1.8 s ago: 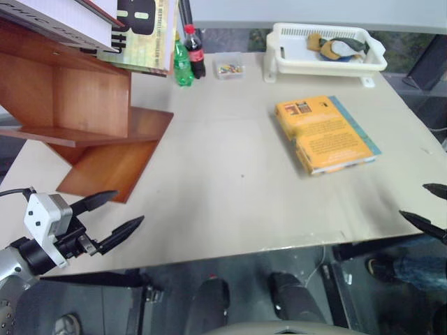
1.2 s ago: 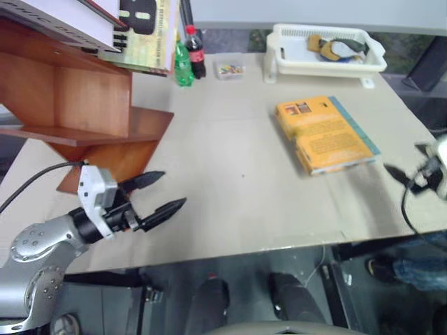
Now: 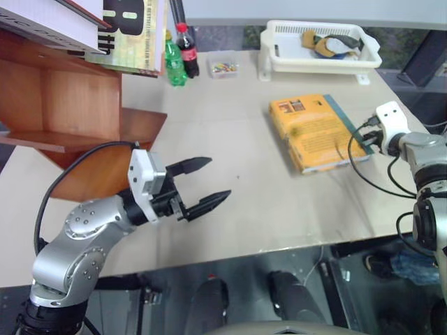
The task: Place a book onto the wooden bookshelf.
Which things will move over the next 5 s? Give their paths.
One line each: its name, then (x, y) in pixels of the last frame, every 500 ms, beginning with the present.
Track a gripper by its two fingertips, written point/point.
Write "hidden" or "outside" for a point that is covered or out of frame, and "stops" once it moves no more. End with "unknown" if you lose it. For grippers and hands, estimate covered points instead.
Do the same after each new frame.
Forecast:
orange book: (315, 132) (302, 129) (296, 128) (295, 128) (292, 128) (288, 127) (288, 127) (270, 123) (272, 123) (281, 124) (285, 123)
teal book: (327, 131) (316, 130) (310, 130) (309, 130) (306, 130) (302, 128) (302, 128) (284, 128) (285, 128) (295, 131) (299, 131)
left gripper: (212, 159)/(232, 191) (211, 158)/(231, 189) (209, 158)/(230, 188) (206, 159)/(227, 188) (203, 160)/(225, 188) (198, 159)/(221, 191) (198, 158)/(220, 189) (192, 161)/(217, 191) (184, 152)/(211, 170) (230, 133)/(223, 141) (244, 134)/(236, 143)
right gripper: (361, 144)/(367, 134) (351, 145)/(356, 135) (337, 140)/(343, 132) (333, 132)/(339, 126) (325, 129)/(333, 123) (315, 132)/(321, 124) (330, 128)/(338, 122) (311, 138)/(317, 130) (319, 138)/(323, 125) (314, 163)/(335, 140) (311, 175)/(335, 150)

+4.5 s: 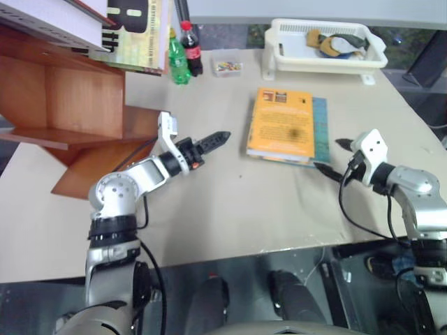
orange book: (281, 124) (285, 123) (288, 123) (293, 122) (294, 125) (295, 128) (298, 132) (297, 134) (297, 133) (298, 131) (285, 124)
teal book: (295, 131) (299, 131) (302, 132) (305, 133) (307, 133) stops
left gripper: (230, 133)/(223, 141) (244, 134)/(236, 143) (257, 134)/(249, 144) (270, 132)/(262, 144) (272, 136)/(265, 146) (275, 140)/(268, 147) (259, 134)/(249, 148) (262, 131)/(249, 149) (281, 135)/(268, 151) (284, 137)/(276, 148) (269, 128)/(264, 138)
right gripper: (314, 163)/(335, 140) (311, 175)/(335, 150) (308, 186)/(336, 159) (306, 193)/(337, 165) (307, 190)/(337, 161) (307, 186)/(337, 156) (305, 184)/(334, 153) (303, 185)/(332, 153) (310, 188)/(342, 158) (318, 187)/(354, 159) (309, 185)/(344, 156)

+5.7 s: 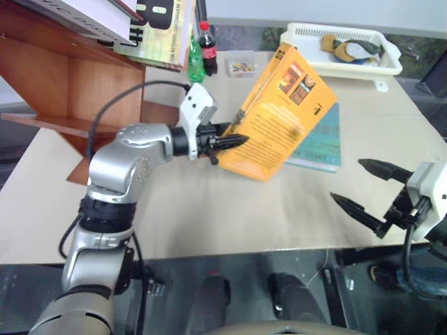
orange book: (275, 113) (240, 101) (150, 112) (86, 110) (71, 111) (73, 110) (73, 125) (70, 125) stops
left gripper: (249, 138)/(236, 124) (202, 120)/(195, 95) (118, 121)/(117, 94) (45, 116)/(48, 88) (32, 119)/(30, 95) (35, 120)/(31, 94) (38, 145)/(20, 98) (14, 140)/(1, 96) outside (157, 147)/(151, 144) (178, 118)/(174, 118)
right gripper: (330, 193)/(358, 161) (328, 181)/(350, 146) (314, 174)/(330, 138) (310, 174)/(323, 138) (300, 179)/(311, 138) (272, 178)/(279, 130) (273, 171)/(282, 127) (270, 168)/(278, 125) (274, 168)/(282, 126) (283, 170)/(293, 129) (285, 168)/(296, 128)

